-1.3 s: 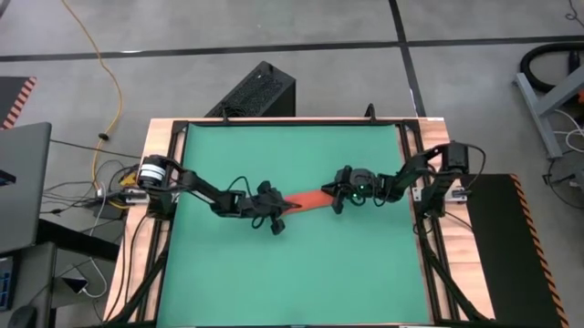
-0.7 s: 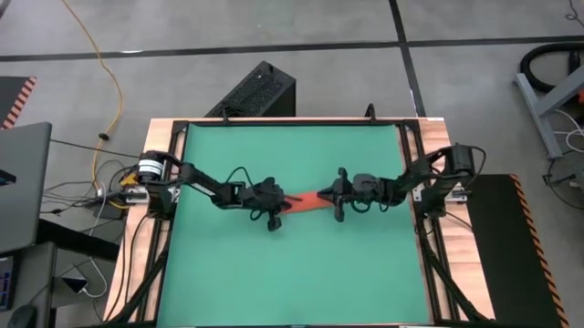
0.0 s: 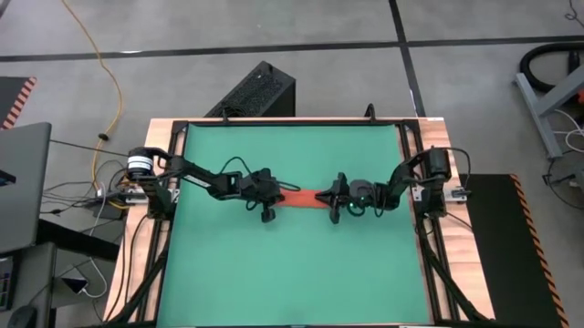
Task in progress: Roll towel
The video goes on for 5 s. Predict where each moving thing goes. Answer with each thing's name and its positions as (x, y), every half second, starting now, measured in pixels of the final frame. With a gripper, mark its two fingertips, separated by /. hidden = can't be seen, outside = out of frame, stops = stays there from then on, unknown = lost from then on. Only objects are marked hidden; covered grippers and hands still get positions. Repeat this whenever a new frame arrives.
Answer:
robot's left gripper: (280, 199)/(280, 199) (282, 197)/(282, 197) (294, 195)/(294, 195) (290, 199)/(290, 199) (289, 203)/(289, 203) (289, 195)/(289, 195) (279, 183)/(279, 183) (244, 168)/(244, 168) (232, 174)/(232, 174) (234, 183)/(234, 183) (234, 199)/(234, 199)
robot's right gripper: (318, 202)/(318, 200) (318, 203)/(318, 200) (318, 203)/(318, 200) (318, 203)/(319, 201) (316, 201)/(317, 198) (315, 196)/(315, 193) (327, 185)/(327, 181) (367, 171)/(368, 167) (370, 174)/(371, 171) (369, 172)/(369, 169) (365, 179)/(366, 176)

